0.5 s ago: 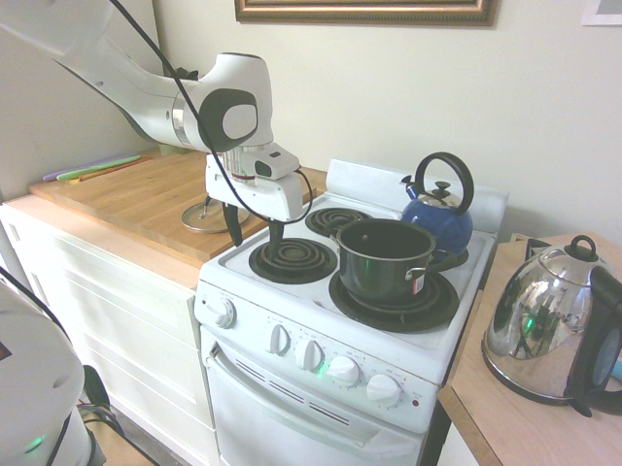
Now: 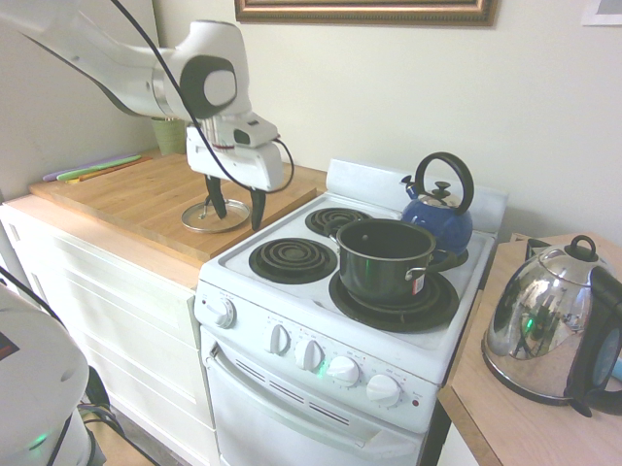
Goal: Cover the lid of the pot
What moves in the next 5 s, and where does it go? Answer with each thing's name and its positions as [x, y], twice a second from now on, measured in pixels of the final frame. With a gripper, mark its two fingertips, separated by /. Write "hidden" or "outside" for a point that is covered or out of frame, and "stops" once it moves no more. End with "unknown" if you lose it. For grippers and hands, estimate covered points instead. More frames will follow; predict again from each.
glass pot lid: [216, 215] [216, 215] [216, 215] [216, 215] [216, 215] [216, 214] [224, 201] [287, 181] [356, 209] [372, 229] [383, 237]
robot gripper: [223, 217]/[256, 231] [214, 214]/[243, 225] [205, 210]/[231, 220] [198, 207]/[219, 214] [202, 209]/[215, 214] [207, 208]/[213, 210] [217, 194]/[223, 196] [280, 172]/[286, 174] [349, 197]/[356, 200] [365, 218]/[373, 221] [374, 226]/[381, 229]

